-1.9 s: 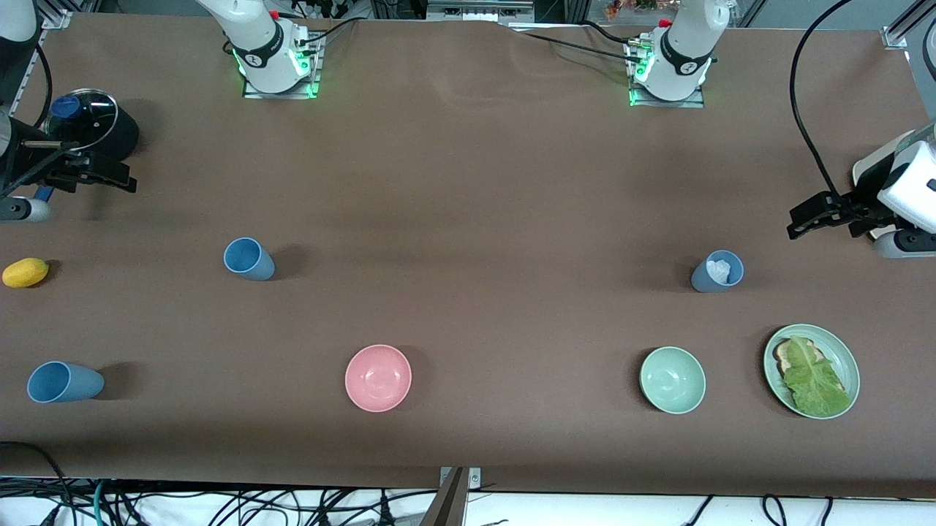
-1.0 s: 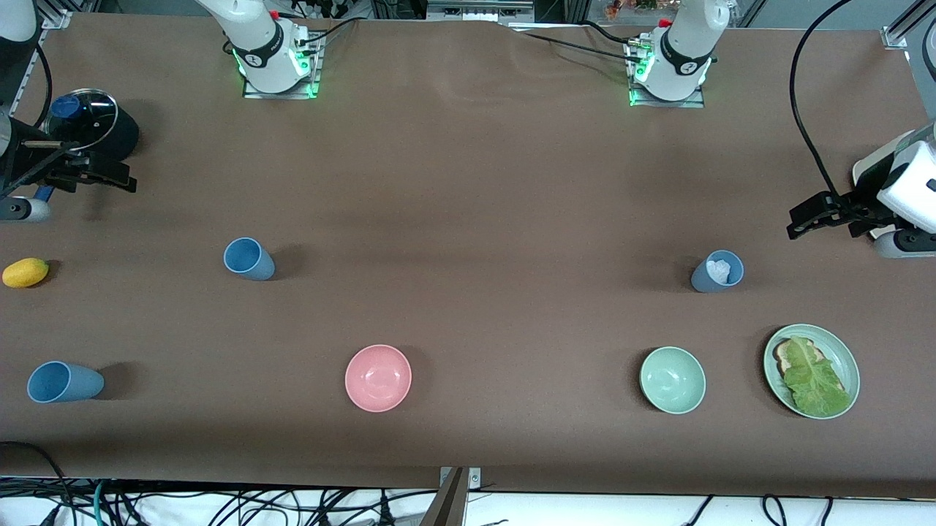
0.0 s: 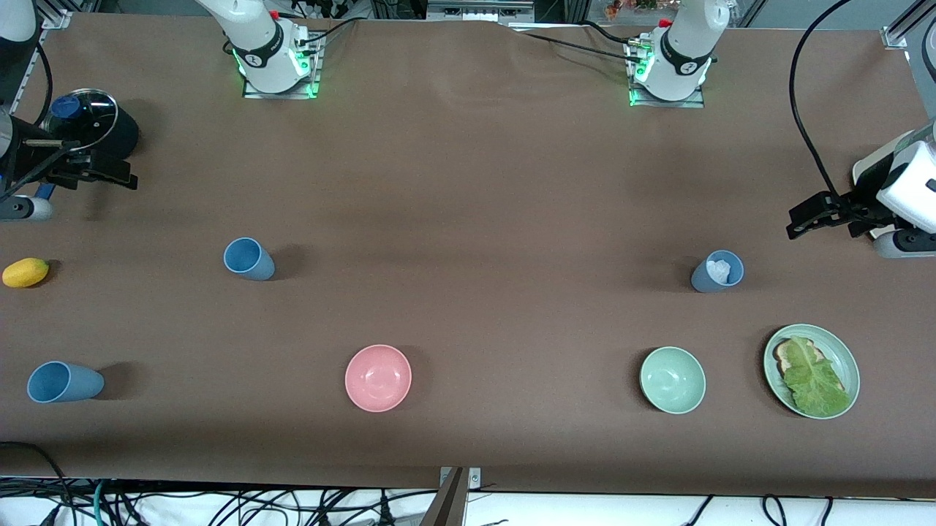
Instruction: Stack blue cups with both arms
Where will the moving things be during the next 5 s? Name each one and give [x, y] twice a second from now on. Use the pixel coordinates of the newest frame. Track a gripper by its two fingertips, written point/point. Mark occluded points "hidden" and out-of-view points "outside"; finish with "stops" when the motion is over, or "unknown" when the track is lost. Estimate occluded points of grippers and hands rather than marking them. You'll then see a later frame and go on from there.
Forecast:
robot's left gripper: [791, 233]/[848, 231] [790, 233]/[847, 231] [789, 233]/[846, 231] [789, 233]/[846, 231] [789, 233]/[846, 231] [789, 233]/[846, 232] [783, 242]/[837, 239] [763, 285]/[807, 279] [741, 289]/[782, 284] [729, 279]/[768, 274] [728, 276]/[760, 272]
robot's right gripper: [79, 184]/[134, 184] [79, 184]/[133, 184] [79, 184]/[133, 184] [79, 184]/[133, 184] [79, 184]/[133, 184] [79, 184]/[133, 184] [79, 184]/[133, 184] [78, 184]/[133, 185] [78, 184]/[133, 184] [76, 189]/[131, 189] [85, 208]/[139, 209]

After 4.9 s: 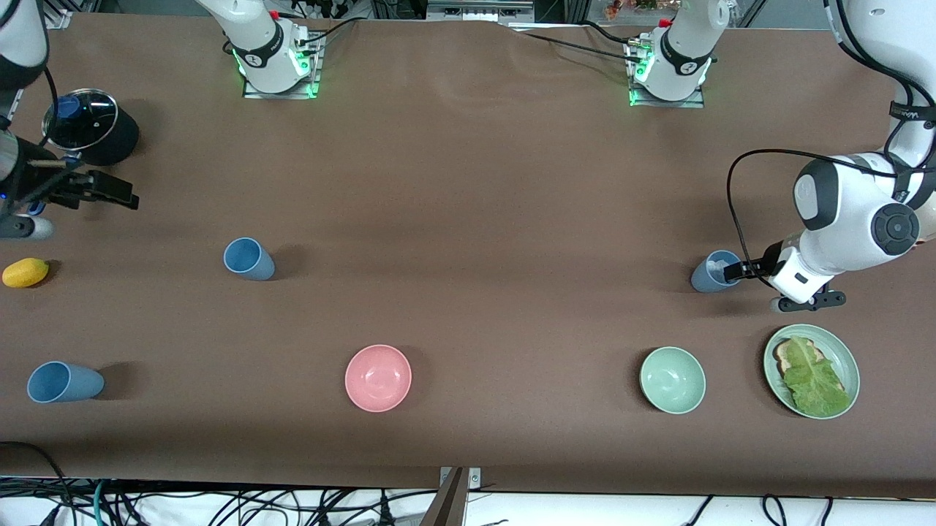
empty blue cup: [249, 259] [249, 259] [249, 259] [249, 259] [249, 259] [249, 259] [251, 260] [259, 263] [284, 270] [376, 271] [472, 249]
blue cup with white contents: [717, 272] [715, 278] [663, 275] [603, 270] [544, 270] [504, 272] stops
robot's left gripper: [727, 276]/[763, 272] [734, 276]/[740, 275] [716, 288]/[717, 288] [615, 271]/[615, 271] [555, 260]/[555, 260] [516, 270]/[522, 267] [525, 288]/[557, 272] [673, 315]/[713, 299] [747, 303]/[791, 292] [764, 281]/[812, 273] [774, 268]/[824, 260]
robot's right gripper: [80, 203]/[134, 204] [112, 228]/[161, 229] [159, 247]/[204, 245] [185, 262]/[227, 260] [198, 262]/[237, 260] [206, 262]/[237, 261] [225, 262]/[228, 262] [229, 264]/[230, 264] [254, 269]/[256, 269] [353, 267]/[355, 268] [456, 239]/[458, 240]

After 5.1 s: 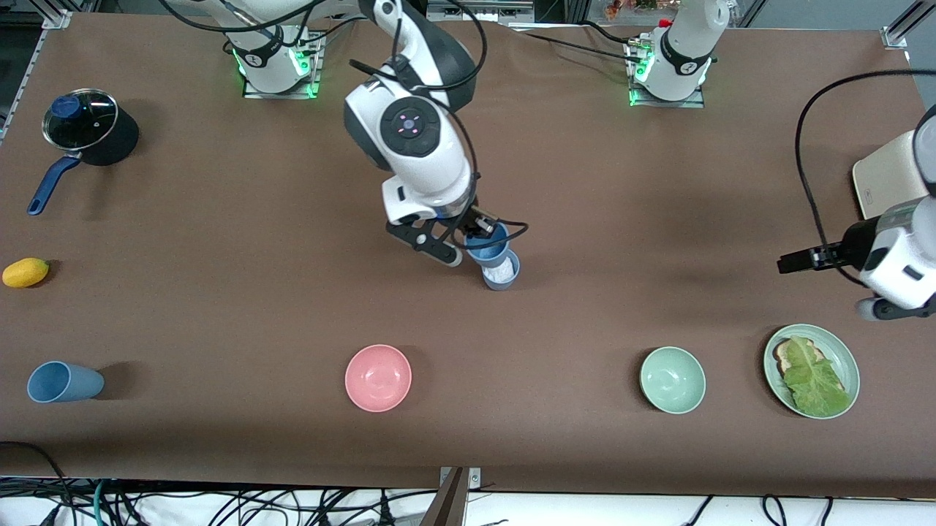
robot's left gripper: [781, 266]/[832, 259] [809, 234]/[864, 226] [794, 195]/[851, 190] [794, 195]/[851, 189] [794, 198]/[851, 193] [792, 210]/[849, 205] stops
robot's right gripper: [467, 234]/[469, 235] [474, 233]/[475, 234] [480, 235]/[482, 236] [475, 241]/[477, 241] [473, 243]/[475, 244] [480, 242]/[482, 243] [477, 241]/[479, 242] [474, 242]/[479, 244] [449, 239]/[481, 256] [320, 274]/[365, 291] [169, 256]/[220, 266]

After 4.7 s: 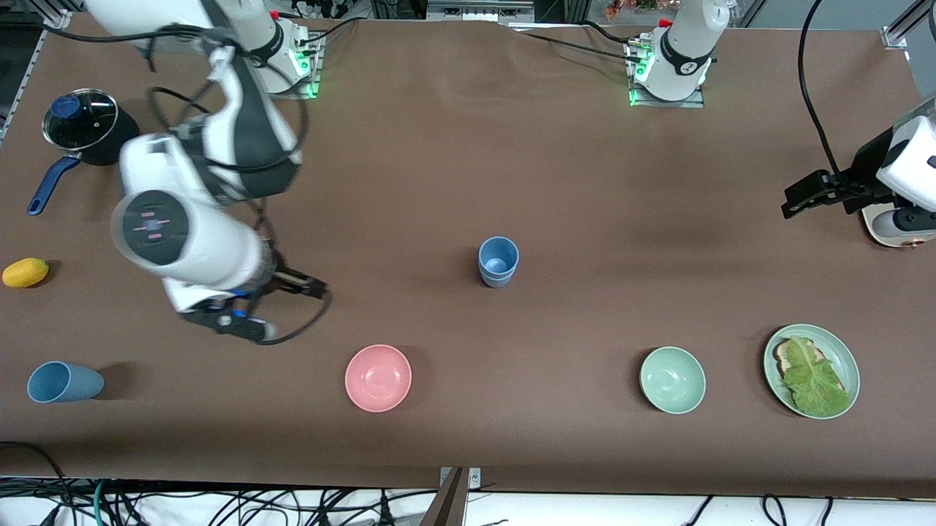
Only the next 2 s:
robot's right gripper: [266, 276]/[313, 291] [130, 241]/[183, 250] [115, 196]/[167, 205] [109, 198]/[163, 204] [99, 196]/[155, 201]

